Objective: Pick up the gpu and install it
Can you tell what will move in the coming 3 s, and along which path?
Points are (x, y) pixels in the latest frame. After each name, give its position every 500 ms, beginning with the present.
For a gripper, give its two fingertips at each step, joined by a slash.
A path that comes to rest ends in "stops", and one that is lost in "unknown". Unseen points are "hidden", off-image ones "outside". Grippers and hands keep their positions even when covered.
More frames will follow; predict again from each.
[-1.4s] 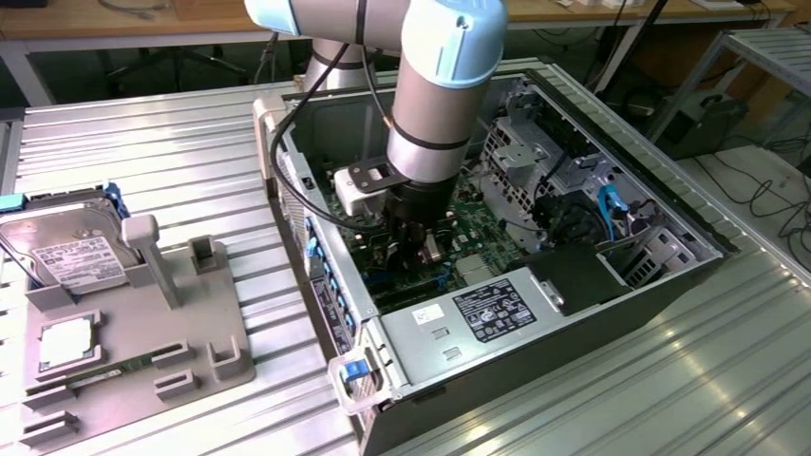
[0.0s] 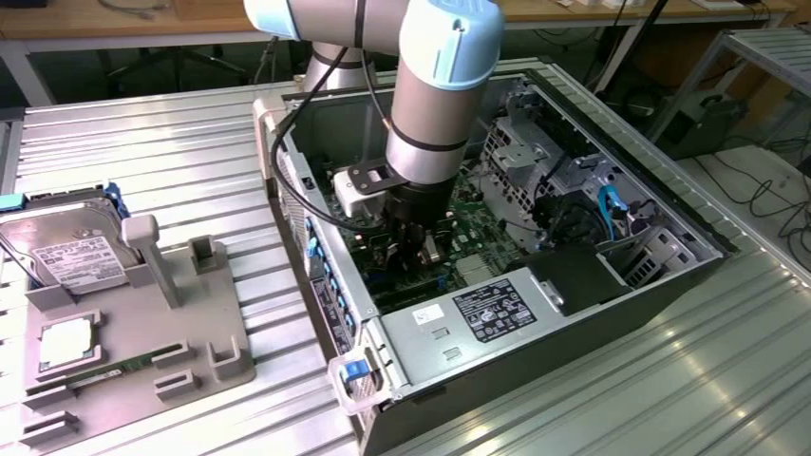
gripper: (397, 263)/(403, 274) (397, 263)/(403, 274) (396, 260)/(404, 277) (399, 242)/(410, 261) (401, 230)/(413, 250) (402, 227)/(413, 246) (406, 234)/(409, 239)

